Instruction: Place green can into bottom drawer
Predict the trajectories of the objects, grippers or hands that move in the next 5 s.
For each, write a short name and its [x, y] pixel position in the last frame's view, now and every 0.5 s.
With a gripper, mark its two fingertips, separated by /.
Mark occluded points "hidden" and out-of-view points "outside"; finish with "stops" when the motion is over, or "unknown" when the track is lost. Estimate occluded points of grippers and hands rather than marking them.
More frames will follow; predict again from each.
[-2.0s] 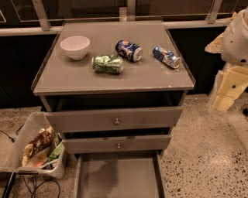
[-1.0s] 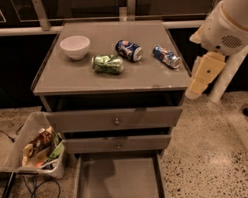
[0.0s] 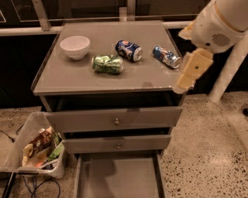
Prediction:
robot gripper: [178, 90]/[179, 34] [149, 82]/[152, 28] [137, 80]/[141, 26] [130, 79]/[134, 28] [119, 79]/[121, 32] [108, 78]/[109, 35] [103, 77]/[105, 38] [106, 79]/[109, 42] [108, 83]/[112, 48] [106, 79]/[109, 53] [106, 75]/[109, 56]

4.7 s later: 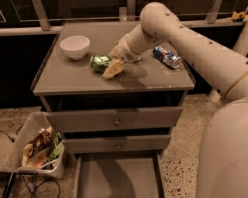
green can: [106, 64] [106, 64] [112, 67] [122, 71] [129, 84] [136, 102] [136, 113] [134, 119] [129, 128] [123, 143] [125, 151]
robot gripper: [105, 77]/[108, 55] [106, 75]/[109, 56] [112, 77]/[116, 58] [121, 82]/[126, 61] [128, 96]/[134, 75] [134, 115]/[141, 94] [133, 126]/[141, 106] [130, 131]/[139, 112] [125, 140]/[134, 122] [119, 154]/[128, 137] [122, 161]/[130, 145]

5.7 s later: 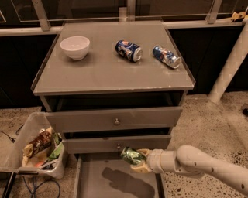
green can: [134, 157] [137, 157] [140, 158] [134, 166] [131, 174] [131, 180] [131, 180] [130, 180] stops
robot gripper: [131, 167]/[138, 151] [135, 167]/[141, 151] [138, 167]/[144, 152] [133, 175]/[138, 160] [130, 183]/[135, 168] [129, 189]/[134, 175] [129, 188]/[135, 175] [129, 188]/[135, 175] [129, 189]/[135, 176] [129, 189]/[135, 176] [127, 192]/[134, 176]

